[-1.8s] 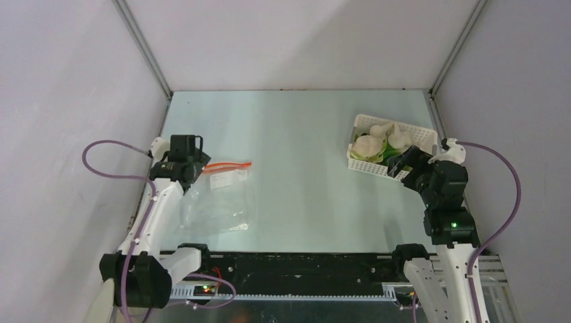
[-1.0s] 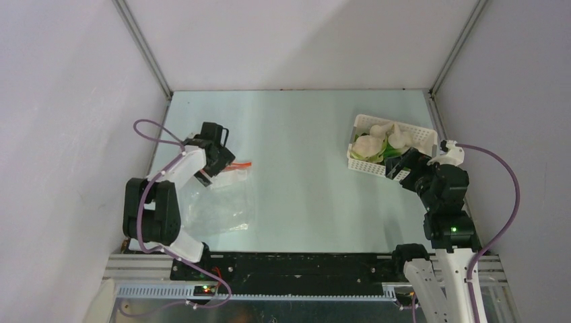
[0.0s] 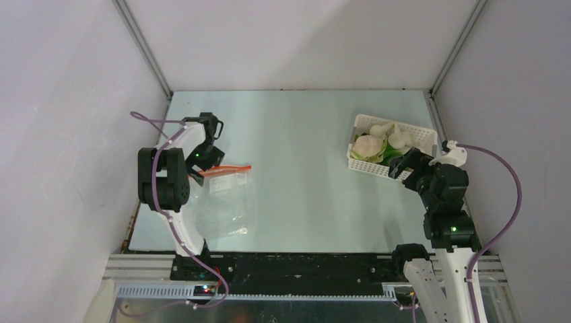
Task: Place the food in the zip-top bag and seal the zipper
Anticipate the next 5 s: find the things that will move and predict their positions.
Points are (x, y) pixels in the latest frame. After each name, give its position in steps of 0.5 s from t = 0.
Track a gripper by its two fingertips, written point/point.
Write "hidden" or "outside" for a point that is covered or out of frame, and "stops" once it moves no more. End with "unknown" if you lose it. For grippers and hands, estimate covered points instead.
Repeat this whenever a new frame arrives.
clear zip-top bag with orange zipper: (219, 203) (218, 207) (217, 204) (239, 182) (268, 174) (281, 180) (290, 182) (295, 179) (301, 177) (306, 173) (301, 170)
robot's left gripper: (201, 185)/(215, 169) (207, 182)/(213, 175) (211, 177)/(211, 177) (243, 145)/(243, 145) (287, 152)/(287, 152) (301, 167)/(301, 167) (304, 168)/(304, 168) (296, 168)/(312, 170) (294, 170)/(299, 171) (278, 163)/(278, 163) (279, 159)/(279, 159)
robot's right gripper: (392, 159)/(417, 169) (391, 161)/(416, 171) (390, 161)/(415, 171) (374, 165)/(396, 170) (332, 176)/(350, 175) (308, 171)/(330, 170) (315, 173)/(315, 173) (315, 170)/(315, 170) (319, 170)/(319, 170) (348, 170)/(348, 170) (333, 173)/(334, 173)

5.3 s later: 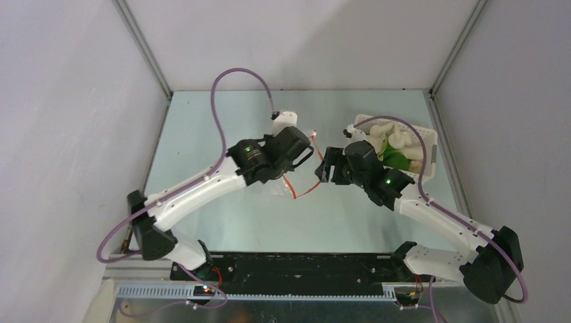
clear zip-top bag with orange zipper: (295, 170) (292, 172) (289, 169) (290, 167) (290, 167) (289, 167) (289, 168) (291, 168) (300, 166) (306, 167) (308, 169)
white cauliflower with green leaves: (368, 146) (368, 146) (368, 146) (367, 147) (366, 148) (370, 144) (373, 140) (370, 137) (348, 144) (334, 139) (332, 131)
robot's left gripper: (282, 157)/(282, 157) (289, 156)/(289, 156) (287, 154)/(287, 154) (289, 151)/(289, 151) (290, 151)/(290, 151) (290, 153)/(290, 153) (290, 153)/(290, 153) (294, 156)/(294, 156) (302, 155)/(302, 155) (306, 155)/(306, 155) (308, 155)/(308, 155)
robot's right gripper: (316, 170)/(335, 171) (341, 150)/(365, 153) (374, 150)/(395, 165) (368, 140)/(385, 158) (366, 137)/(380, 156) (368, 141)/(374, 149) (381, 132)/(385, 137) (373, 132)/(379, 135) (348, 141)/(354, 144) (339, 131)/(344, 135) (332, 125)/(336, 129)

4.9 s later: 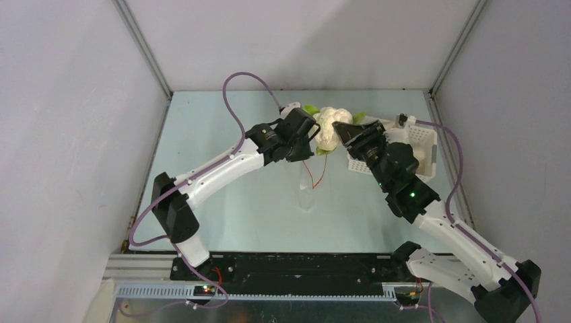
clear zip-top bag with orange zipper: (308, 169) (307, 170) (303, 166) (297, 169) (294, 178) (298, 169) (297, 174) (289, 183) (292, 194) (298, 189) (297, 189)
white cauliflower with green leaves: (333, 128) (331, 141) (327, 159) (314, 163) (309, 165) (317, 157) (312, 159) (305, 170) (306, 171) (311, 174) (313, 176)
robot's left gripper: (308, 155)/(308, 155) (306, 159)/(306, 159) (305, 154)/(305, 154) (297, 158)/(297, 158) (310, 162)/(310, 162) (308, 169)/(308, 169) (312, 165)/(312, 165) (307, 169)/(307, 169) (316, 179)/(316, 179) (321, 182)/(321, 182) (315, 180)/(315, 180)
robot's right gripper: (336, 123)/(340, 128) (333, 134)/(338, 139) (329, 154)/(336, 155) (309, 161)/(316, 158) (310, 160)/(317, 161) (325, 148)/(331, 153) (314, 151)/(322, 152) (304, 171)/(310, 166) (307, 169)/(313, 168) (317, 164)/(325, 167) (312, 171)/(324, 171)

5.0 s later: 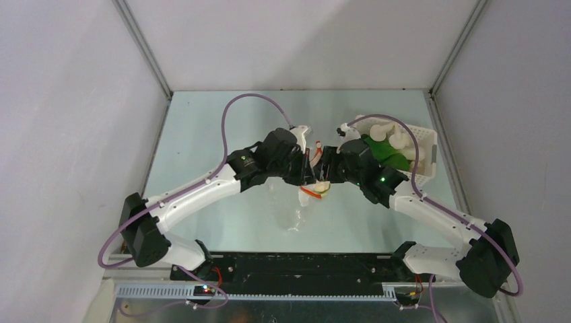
clear zip-top bag with orange zipper: (297, 188) (292, 193) (298, 192) (301, 192) (303, 194) (304, 199) (302, 203) (301, 198) (296, 200) (292, 199) (289, 200)
white cauliflower with green leaves: (313, 176) (310, 182) (316, 176) (318, 173) (318, 174) (317, 176) (314, 179) (316, 179) (314, 186) (311, 186) (307, 187)
robot's left gripper: (316, 180)/(316, 180) (313, 183)/(313, 183) (320, 176)/(320, 176) (323, 173)/(323, 173) (326, 175)/(326, 175) (327, 175)/(327, 175) (328, 177)/(328, 177) (326, 178)/(326, 178) (314, 190)/(314, 190) (308, 186)/(308, 186) (307, 188)/(307, 188)
robot's right gripper: (312, 171)/(324, 171) (308, 170)/(329, 170) (321, 159)/(343, 162) (347, 175)/(365, 185) (337, 178)/(350, 189) (332, 173)/(340, 180) (330, 179)/(335, 183) (337, 180)/(344, 180) (340, 192)/(348, 183) (329, 198)/(336, 185) (320, 206)/(326, 191)

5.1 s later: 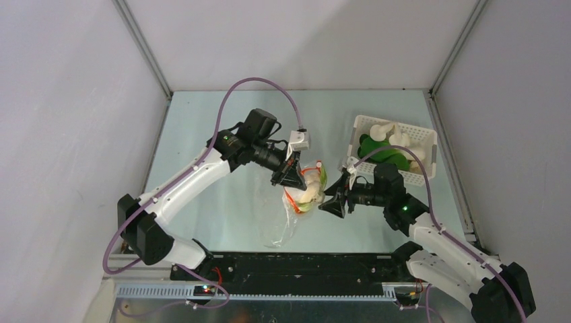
clear zip-top bag with orange zipper: (288, 201) (285, 202) (295, 188) (288, 179) (282, 178) (280, 186) (293, 183) (288, 188) (280, 190) (282, 195) (289, 189)
white cauliflower with green leaves: (306, 188) (304, 188) (307, 181) (301, 170) (297, 169) (295, 177) (299, 178) (296, 180) (292, 182) (297, 182) (304, 177)
robot's left gripper: (307, 188)/(307, 188) (309, 191)/(309, 191) (308, 181)/(308, 181) (312, 176)/(312, 176) (307, 177)/(307, 177) (307, 175)/(307, 175) (308, 175)/(308, 175) (311, 182)/(311, 182) (312, 177)/(312, 177) (308, 174)/(308, 174) (311, 165)/(311, 165)
robot's right gripper: (319, 205)/(323, 193) (314, 197)/(316, 195) (315, 190)/(315, 190) (307, 169)/(307, 169) (297, 166)/(297, 166) (294, 171)/(294, 171) (306, 170)/(306, 170) (301, 170)/(301, 170) (296, 172)/(297, 172) (304, 176)/(321, 170) (331, 173)/(354, 172)

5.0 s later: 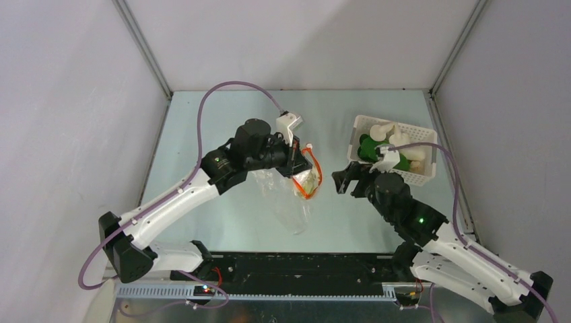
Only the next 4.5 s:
clear zip-top bag with orange zipper: (290, 188) (293, 188) (288, 191) (297, 185) (311, 175) (311, 174) stops
white cauliflower with green leaves: (304, 177) (308, 178) (305, 180) (310, 184) (317, 189) (314, 189) (310, 186) stops
robot's left gripper: (312, 165)/(312, 165) (314, 167)/(314, 167) (316, 169)/(316, 169) (306, 167)/(306, 167) (296, 168)/(296, 168) (294, 162)/(294, 162) (300, 158)/(300, 158) stops
robot's right gripper: (334, 173)/(357, 173) (327, 174)/(348, 175) (314, 177)/(327, 177) (324, 176)/(324, 176) (320, 175)/(320, 175) (340, 167)/(340, 167) (333, 159)/(357, 157) (388, 140)/(411, 149) (395, 131)/(415, 137) (390, 140)/(403, 143)

